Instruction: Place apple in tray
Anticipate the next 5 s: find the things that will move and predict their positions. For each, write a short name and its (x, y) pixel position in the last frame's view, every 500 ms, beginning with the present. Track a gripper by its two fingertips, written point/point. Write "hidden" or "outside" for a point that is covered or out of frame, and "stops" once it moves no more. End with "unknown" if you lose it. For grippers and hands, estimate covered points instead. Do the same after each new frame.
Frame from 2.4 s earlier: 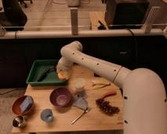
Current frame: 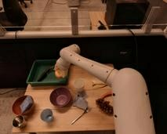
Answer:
orange-red apple: (59, 73) (59, 73) (58, 73) (58, 73) (57, 73) (57, 73) (57, 73) (57, 74) (56, 74) stops
robot's right gripper: (57, 73)/(56, 72) (57, 73)/(55, 71) (57, 74)/(54, 71) (59, 76)/(52, 69) (58, 76)/(52, 69) (59, 77)/(52, 69) (60, 77)/(51, 69) (58, 77)/(52, 71) (58, 77)/(52, 71) (59, 78)/(51, 70) (60, 79)/(51, 70)

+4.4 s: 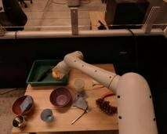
orange-red apple: (56, 74) (56, 75) (53, 75) (51, 74) (55, 72) (60, 72) (57, 74) (61, 71) (60, 72) (58, 73) (59, 73)
robot's right gripper: (59, 78)/(52, 70) (59, 79)/(51, 70) (61, 79)/(50, 68) (61, 78)/(50, 66) stops

